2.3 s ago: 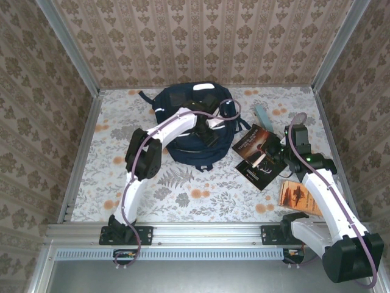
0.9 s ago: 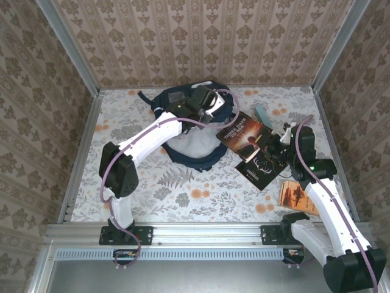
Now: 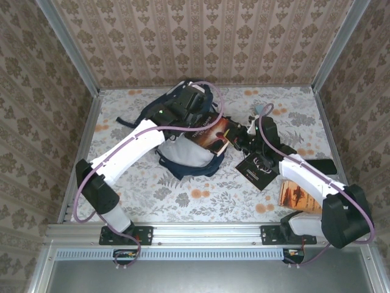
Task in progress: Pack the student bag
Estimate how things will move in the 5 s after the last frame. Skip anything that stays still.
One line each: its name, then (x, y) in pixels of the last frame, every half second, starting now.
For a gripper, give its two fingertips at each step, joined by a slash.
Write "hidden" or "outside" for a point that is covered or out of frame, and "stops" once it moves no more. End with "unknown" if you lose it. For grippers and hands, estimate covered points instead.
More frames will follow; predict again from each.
navy blue backpack: (183, 129) (182, 134) (182, 134) (182, 134) (178, 131) (172, 130) (169, 132) (166, 137) (162, 143) stops
brown 'Three Days to See' book: (209, 132) (207, 130) (205, 131) (198, 130) (185, 126) hidden hidden hidden hidden hidden hidden
black book with antlers: (262, 167) (262, 167) (262, 167) (262, 167) (262, 167) (262, 167) (262, 167) (262, 167) (262, 167) (256, 167) (245, 169)
left gripper: (193, 123)/(192, 124) (194, 121)/(192, 123) (195, 120)/(194, 121) (192, 118)/(191, 119) (185, 115)/(184, 116) (179, 115)/(178, 117) (179, 119)/(177, 121) (181, 125)/(179, 129) (184, 131)/(181, 137) (195, 136)/(192, 143) (212, 142)/(208, 148)
right gripper: (224, 135)/(225, 138) (218, 132)/(219, 135) (215, 132)/(216, 135) (207, 131)/(208, 134) (191, 127)/(192, 130) (187, 126)/(189, 132) (196, 129)/(198, 137) (218, 136)/(221, 144) (239, 144)/(244, 152) (241, 148)/(247, 156) (230, 151)/(236, 158)

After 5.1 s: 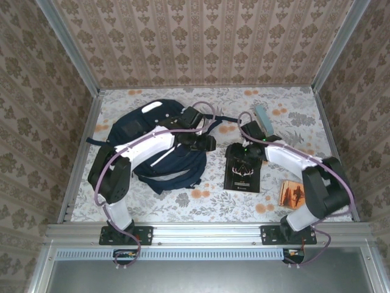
black book with antlers: (243, 169) (243, 169) (243, 169) (242, 169) (241, 168) (234, 152) (223, 136) (212, 128) (206, 124) (202, 116) (200, 104)
left gripper: (215, 143)/(211, 149) (229, 153)/(224, 161) (230, 162)/(225, 171) (231, 163)/(228, 170) (233, 163)/(230, 169) (224, 137)/(213, 148) (215, 119)/(199, 133) (209, 121)/(197, 131) (200, 117)/(194, 123) (195, 110)/(193, 113) (195, 100)/(193, 104)
right gripper: (227, 151)/(233, 158) (257, 156)/(260, 164) (254, 160)/(258, 168) (251, 159)/(255, 167) (248, 159)/(252, 166) (245, 146)/(248, 151) (235, 132)/(237, 136) (223, 126)/(226, 131) (224, 124)/(230, 134) (219, 121)/(225, 136) (208, 117)/(212, 134)

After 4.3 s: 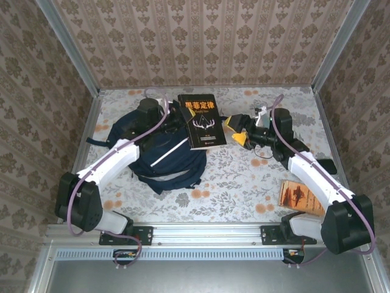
navy blue backpack: (161, 145) (161, 145) (161, 145) (161, 145) (161, 145) (161, 145) (161, 145) (161, 145) (158, 143) (163, 141) (169, 140)
black book with antlers: (202, 121) (201, 107) (199, 101) (195, 104) (198, 110) (227, 126) (235, 133) (238, 136) (240, 134) (249, 136) (228, 143)
left gripper: (194, 114)/(193, 117) (195, 103)/(194, 107) (194, 98)/(192, 102) (186, 107)/(184, 114) (180, 120)/(178, 129) (185, 133)/(182, 141) (193, 148)/(188, 154) (192, 156)/(186, 159) (190, 156)/(188, 157) (188, 140)/(186, 142) (187, 133)/(186, 135)
right gripper: (225, 123)/(232, 136) (211, 120)/(215, 136) (208, 111)/(210, 129) (208, 114)/(210, 126) (214, 120)/(216, 126) (239, 133)/(241, 137) (247, 139)/(249, 143) (250, 141)/(251, 145) (252, 141)/(253, 145) (260, 145)/(261, 148) (242, 147)/(243, 150)

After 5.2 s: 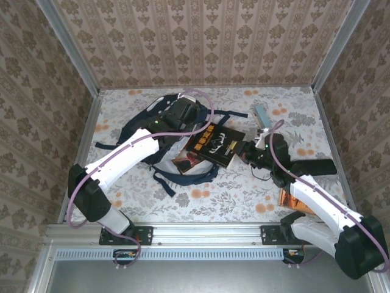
black book with antlers: (216, 145) (193, 134) (172, 133) (174, 140) (176, 145) hidden hidden hidden hidden hidden hidden
orange paperback book: (302, 198) (302, 198) (302, 198) (302, 198) (300, 197) (290, 190) (280, 184) (267, 174) (260, 167) (257, 175) (255, 180)
left gripper: (188, 131)/(186, 132) (185, 126)/(183, 128) (176, 124)/(174, 125) (176, 126)/(174, 127) (177, 128)/(175, 129) (184, 131)/(181, 135) (190, 135)/(187, 141) (194, 137)/(191, 144) (197, 137)/(194, 144) (214, 140)/(210, 147) (232, 153)/(227, 160)
right gripper: (232, 146)/(233, 150) (202, 136)/(204, 140) (183, 131)/(185, 135) (210, 135)/(214, 140) (233, 139)/(239, 147) (238, 147)/(246, 157) (244, 154)/(253, 168) (241, 153)/(252, 167) (243, 146)/(253, 156) (249, 154)/(259, 163) (248, 159)/(257, 168)

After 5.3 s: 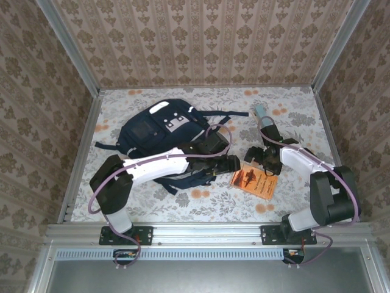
orange paperback book: (254, 181) (255, 187) (246, 189) (242, 186) (240, 182) (243, 176) (243, 168) (231, 136) (209, 110) (206, 109) (210, 113)
left gripper: (239, 163)/(233, 170) (239, 174)/(232, 181) (238, 179)/(230, 186) (237, 180)/(228, 188) (236, 181)/(227, 188) (241, 178)/(232, 182) (241, 171)/(236, 174) (231, 139)/(228, 142) (209, 115)/(207, 119) (208, 114)/(205, 117) (206, 117)/(203, 121)
right gripper: (246, 157)/(255, 165) (248, 169)/(258, 177) (246, 181)/(256, 188) (244, 180)/(254, 188) (244, 178)/(253, 188) (248, 174)/(256, 184) (247, 167)/(257, 180) (239, 142)/(248, 159) (224, 122)/(225, 140) (217, 114)/(216, 130) (220, 120)/(221, 128)

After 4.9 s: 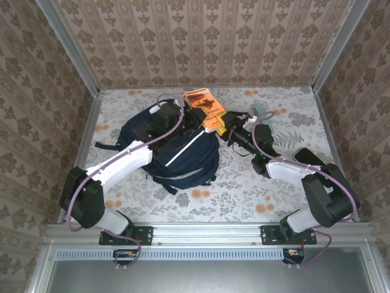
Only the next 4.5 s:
navy blue backpack: (171, 143) (171, 143) (171, 143) (171, 143) (172, 143) (178, 142) stops
orange paperback book: (206, 110) (226, 122) (241, 133) (246, 143) (247, 145) (245, 145) (221, 148) (199, 144) (192, 142) (190, 147)
left gripper: (207, 115)/(205, 118) (199, 127)/(197, 133) (197, 139)/(194, 146) (204, 152)/(199, 156) (203, 155)/(201, 156) (196, 138)/(195, 139) (195, 134)/(193, 136) (194, 133)/(192, 134) (190, 131)/(189, 132) (187, 128)/(185, 129)
right gripper: (217, 118)/(217, 126) (234, 128)/(236, 133) (247, 137)/(248, 140) (251, 145)/(253, 149) (252, 147)/(253, 151) (251, 148)/(253, 152) (229, 148)/(231, 152) (206, 144)/(208, 147) (199, 141)/(202, 148) (199, 141)/(205, 152)

